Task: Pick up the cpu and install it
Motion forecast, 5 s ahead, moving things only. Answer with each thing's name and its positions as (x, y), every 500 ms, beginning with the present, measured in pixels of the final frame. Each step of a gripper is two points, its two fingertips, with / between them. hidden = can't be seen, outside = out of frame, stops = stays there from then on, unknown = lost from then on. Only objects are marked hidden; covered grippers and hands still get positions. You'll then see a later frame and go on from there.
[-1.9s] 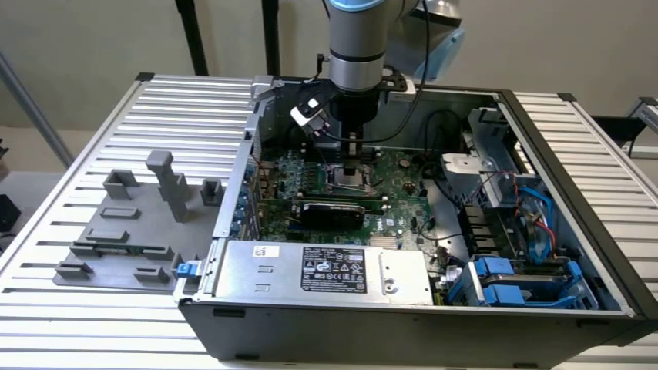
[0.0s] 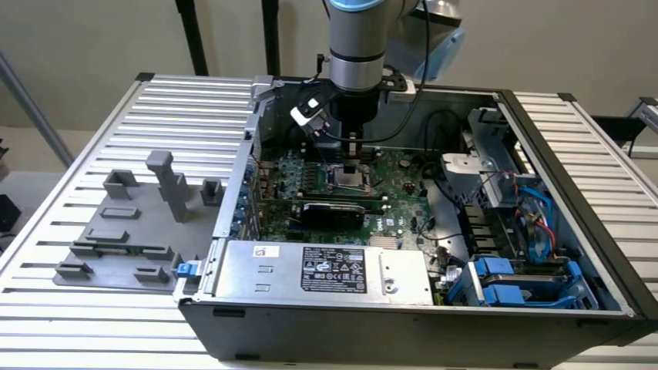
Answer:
gripper: (349, 173)/(349, 172) (353, 173)/(353, 172) (363, 170)/(363, 170) (373, 163)/(373, 163) (387, 158)/(387, 157) (400, 156)/(400, 156) (412, 158)/(412, 158) (411, 162)/(411, 162) (404, 166)/(404, 166) (397, 167)/(397, 167) (389, 166)/(389, 166)

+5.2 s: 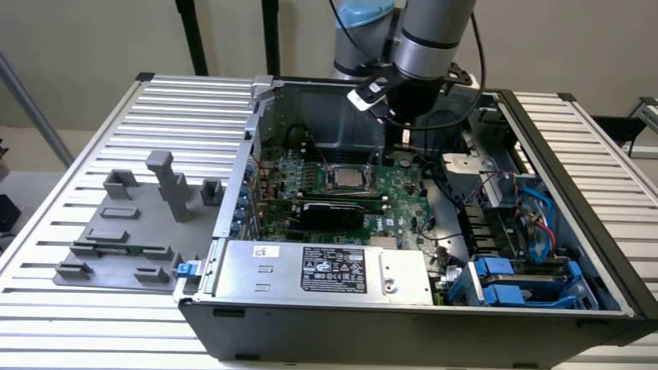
metal CPU socket lever: (372, 156) (365, 156) (352, 163) (349, 165) stops
gripper: (386, 166)/(386, 165) (380, 165)/(380, 165) (373, 165)/(373, 165) (367, 166)/(367, 166) (360, 168)/(360, 168) (353, 170)/(353, 170) (344, 171)/(344, 171) (335, 171)/(335, 170) (330, 171)/(330, 170) stops

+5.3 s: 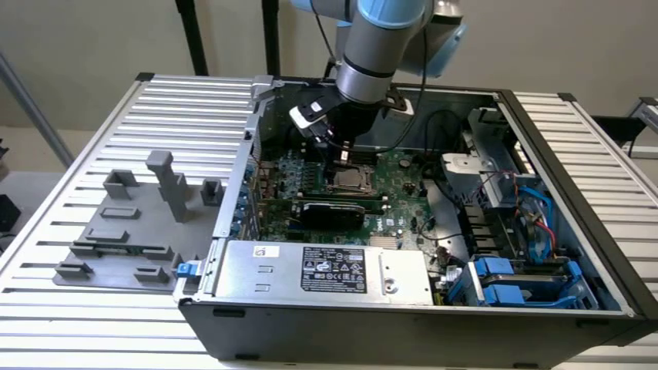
gripper: (328, 178)/(328, 177) (328, 180)/(328, 179) (328, 179)/(328, 179) (327, 176)/(327, 176) (323, 175)/(323, 175) (323, 175)/(323, 175) (323, 175)/(323, 175) (323, 175)/(323, 175) (322, 172)/(322, 172) (316, 169)/(316, 168) (312, 166)/(312, 166)

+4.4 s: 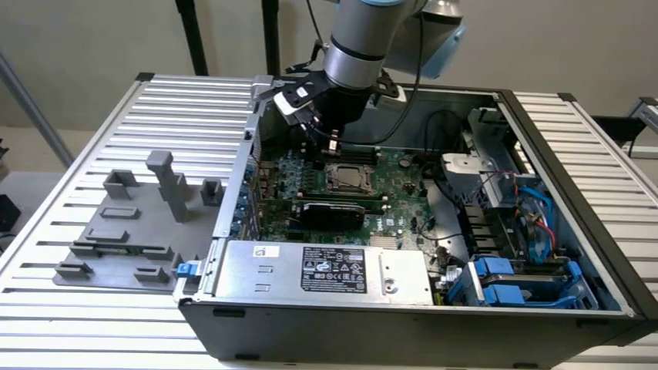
gripper: (318, 169)/(318, 169) (312, 167)/(312, 167) (311, 163)/(311, 163) (310, 158)/(310, 158) (311, 157)/(311, 156) (308, 156)/(309, 156) (304, 154)/(304, 154) (301, 150)/(301, 150) (301, 146)/(301, 146) (302, 145)/(303, 144) (304, 141)/(304, 141)

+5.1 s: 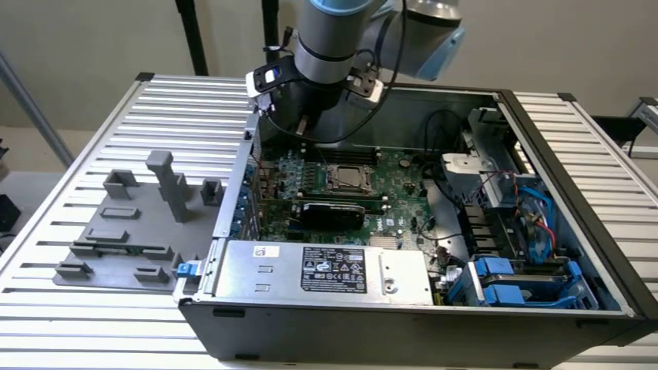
metal CPU socket lever: (322, 156) (323, 156) (325, 154) (329, 153) (334, 154) (339, 155) stops
gripper: (304, 140)/(304, 140) (306, 139)/(306, 139) (312, 139)/(312, 139) (321, 139)/(321, 139) (332, 139)/(332, 139) (334, 140)/(334, 140) (333, 143)/(333, 142) (332, 146)/(332, 146) stops

